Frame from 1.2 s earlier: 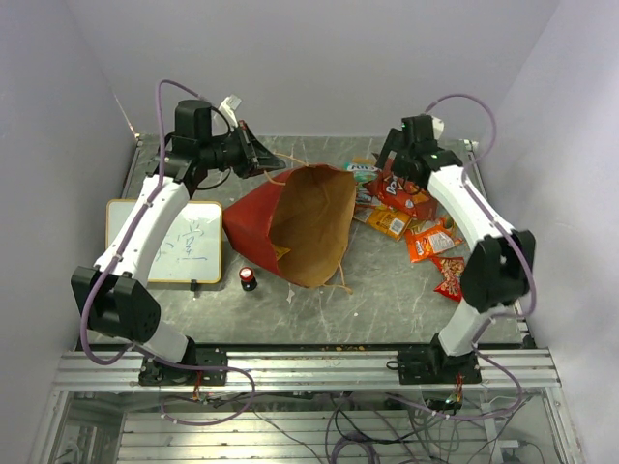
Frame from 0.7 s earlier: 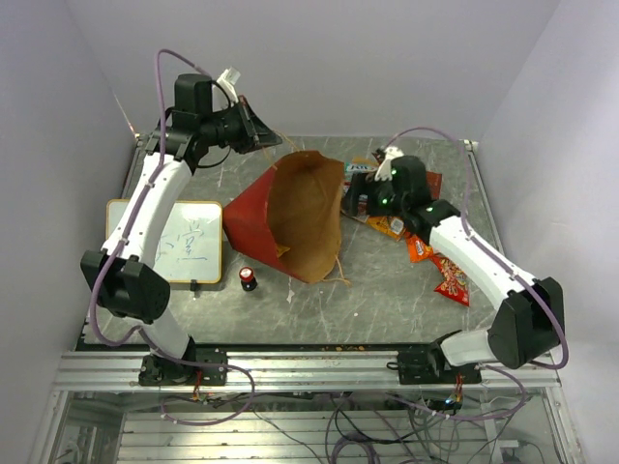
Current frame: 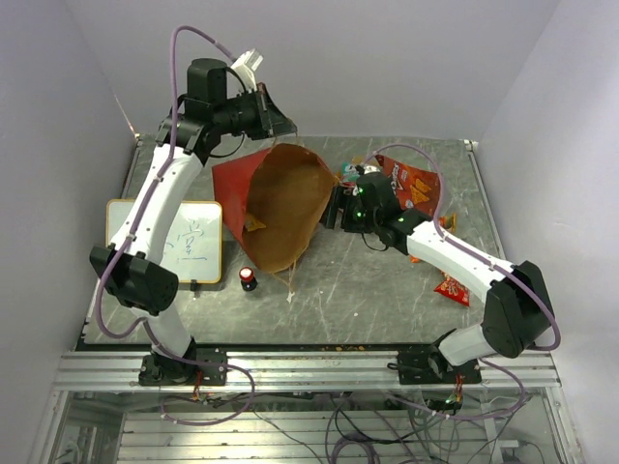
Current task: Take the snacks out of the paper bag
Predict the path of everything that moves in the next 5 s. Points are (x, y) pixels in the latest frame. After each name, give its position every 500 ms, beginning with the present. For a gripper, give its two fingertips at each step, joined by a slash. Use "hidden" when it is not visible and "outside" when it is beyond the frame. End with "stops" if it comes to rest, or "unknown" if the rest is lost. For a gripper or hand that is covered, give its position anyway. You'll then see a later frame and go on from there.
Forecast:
red paper bag: (274, 204) (279, 215) (277, 216) (279, 216) (279, 215) (279, 215) (278, 216) (278, 217) (283, 212) (285, 198) (271, 192)
small yellow snack packet: (252, 222) (257, 231) (258, 231) (259, 231) (260, 231) (260, 231) (260, 231) (267, 223) (293, 196) (325, 149) (349, 120)
robot's left gripper: (298, 129)/(298, 129) (287, 182)/(287, 182) (286, 176)/(286, 176) (285, 184)/(285, 184) (278, 176)/(278, 176) (281, 174)/(281, 174) (278, 170)/(278, 170) (275, 163)/(275, 163) (285, 134)/(285, 134) (260, 113)/(260, 113) (230, 129)/(230, 129)
robot's right gripper: (321, 219)/(345, 222) (330, 225)/(354, 212) (279, 252)/(287, 234) (317, 233)/(320, 230) (276, 248)/(287, 224) (246, 237)/(268, 214) (250, 232)/(262, 219) (267, 228)/(268, 227) (305, 208)/(306, 208) (337, 160)/(338, 159) (351, 141)/(352, 140)

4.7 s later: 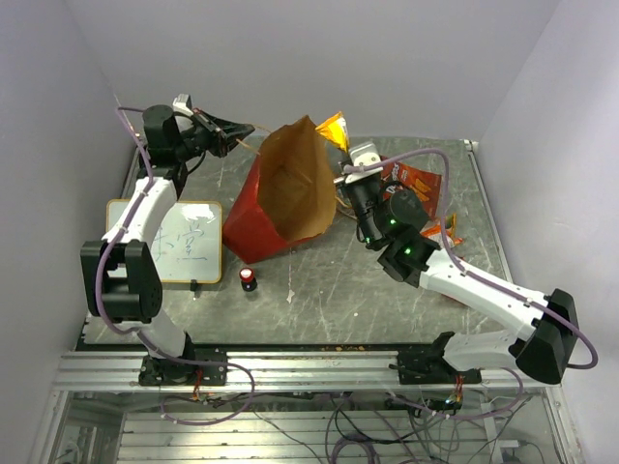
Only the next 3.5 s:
red paper bag: (280, 193) (262, 190) stops
small yellow snack packet: (334, 130) (363, 111) hidden hidden hidden hidden (418, 196) (418, 196)
robot's left gripper: (252, 127)/(252, 127) (213, 142)/(213, 142) (205, 159)/(207, 156) (194, 160)/(207, 137) (174, 171)/(194, 147) (179, 174)/(208, 159) (202, 158)/(235, 161) (177, 151)/(211, 152)
robot's right gripper: (343, 146)/(345, 146) (371, 128)/(373, 128) (405, 181)/(406, 181) (416, 193)/(417, 193) (416, 190)/(422, 191) (389, 181)/(423, 187) (402, 174)/(439, 178) (438, 159)/(480, 165)

